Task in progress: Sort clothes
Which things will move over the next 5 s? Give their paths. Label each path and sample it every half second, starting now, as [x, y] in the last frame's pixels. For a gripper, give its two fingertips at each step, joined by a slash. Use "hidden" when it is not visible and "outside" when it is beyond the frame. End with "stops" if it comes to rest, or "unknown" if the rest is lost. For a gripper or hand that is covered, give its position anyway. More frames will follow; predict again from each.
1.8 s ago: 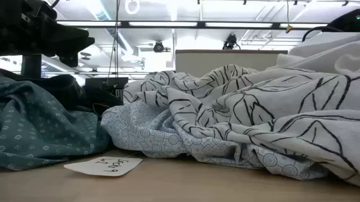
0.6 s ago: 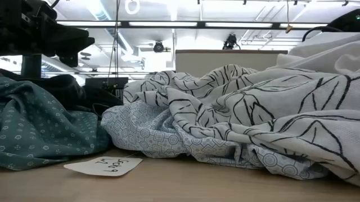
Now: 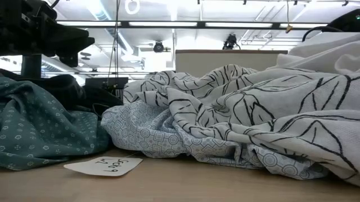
robot's right gripper: [289, 101]/[279, 98] [289, 101]/[279, 98] [289, 101]/[279, 98] [289, 101]/[279, 98] [289, 101]/[279, 98] [289, 101]/[279, 98] [289, 101]/[279, 98] [289, 101]/[279, 98] [291, 93]/[286, 103] [286, 77]/[280, 88] [296, 18]/[287, 31]

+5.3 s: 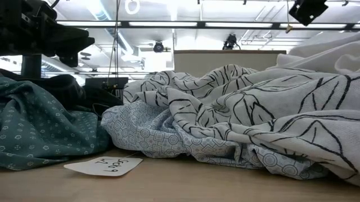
white cloth: [329, 61] [329, 61] [329, 61] [329, 62] [329, 63] [327, 62] [319, 53] [299, 48] [243, 22] [219, 25] hidden
robot's right gripper: [311, 4]/[299, 17] [324, 12]/[306, 24] [333, 59]/[315, 65] [324, 51]/[324, 51] [327, 36]/[315, 44] [335, 67]/[308, 76] [331, 46]/[331, 47] [290, 23]/[289, 23] outside outside [215, 31]/[216, 31]

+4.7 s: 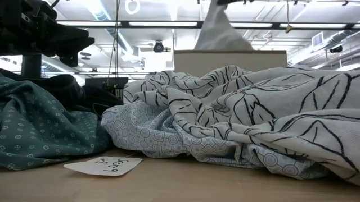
dark garment with printed band: [106, 103] [106, 103] [106, 103] [106, 103] [106, 103] [106, 103] [106, 103] [106, 103] [106, 103] [110, 91] [116, 75]
robot's left gripper: [93, 40]/[87, 34] [93, 40]/[87, 34] [93, 38]/[87, 32] [93, 38]/[87, 32] [95, 35]/[90, 28] [94, 29]/[90, 22] [106, 34]/[104, 28] [121, 69]/[120, 67] [113, 95]/[112, 95] [111, 98]/[111, 98] [116, 53]/[116, 53]
robot's right gripper: [217, 5]/[217, 5] [220, 46]/[222, 47] [240, 35]/[243, 39] [259, 5]/[260, 13] [271, 5]/[272, 13] [291, 13]/[291, 20] [309, 47]/[308, 53] [321, 38]/[318, 47] [328, 26]/[324, 36] [321, 24]/[319, 35] [314, 28]/[313, 37]

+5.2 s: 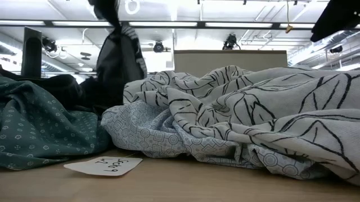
dark garment with printed band: [118, 68] [140, 48] [173, 24] [218, 27] [204, 65] hidden hidden hidden hidden hidden hidden
robot's left gripper: [122, 29]/[122, 29] outside outside outside [198, 9]/[201, 6] [190, 3]/outside outside [197, 7]/outside [143, 30]/[142, 22] [131, 47]/[128, 41] [130, 54]/[128, 48]
robot's right gripper: [314, 34]/[312, 41] [318, 61]/[317, 66] [319, 63]/[318, 68] [319, 62]/[318, 67] [319, 62]/[318, 67] [326, 61]/[324, 66] [337, 47]/[333, 55] [337, 47]/[333, 55] [347, 73]/[349, 77] [354, 86]/[358, 90] [352, 107]/[352, 107]

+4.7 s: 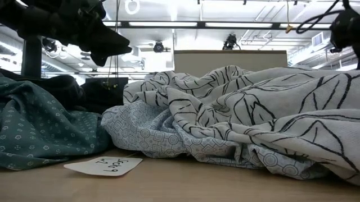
black garment with paper tag: hidden hidden [309, 50] [284, 40] [243, 18] [230, 27] [225, 46] [222, 61] hidden hidden hidden
robot's left gripper: [130, 49]/[128, 43] [129, 56]/[127, 51] [129, 57]/[128, 52] [129, 57]/[128, 52] [129, 58]/[128, 52] [132, 68]/[131, 63] stops
robot's right gripper: [352, 98]/[356, 101] [349, 96]/[349, 97] [308, 22]/[308, 22] outside outside outside [212, 9]/[213, 9] [219, 45]/[224, 48] [240, 32]/[246, 38] [264, 12]/[267, 20] [292, 27]/[292, 35]

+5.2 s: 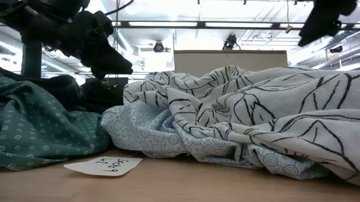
black garment with white label: [57, 93] [57, 93] [58, 95] [64, 77] [132, 28] [161, 37] [190, 47] hidden hidden hidden hidden
robot's left gripper: [132, 71]/[130, 66] [103, 81]/[99, 76] [77, 107]/[73, 104] [85, 53]/[85, 53] outside outside [203, 15]/[203, 14] [200, 35]/[202, 32] [190, 19]/[191, 15] outside [128, 12]/[126, 6]
robot's right gripper: [301, 37]/[300, 46] [304, 44]/[301, 55] [297, 37]/[295, 49] [293, 39]/[291, 48] [293, 41]/[290, 49] [291, 41]/[289, 49] [291, 41]/[288, 49] [291, 41]/[288, 49] [291, 41]/[289, 49] [292, 43]/[289, 52] [286, 43]/[283, 52]

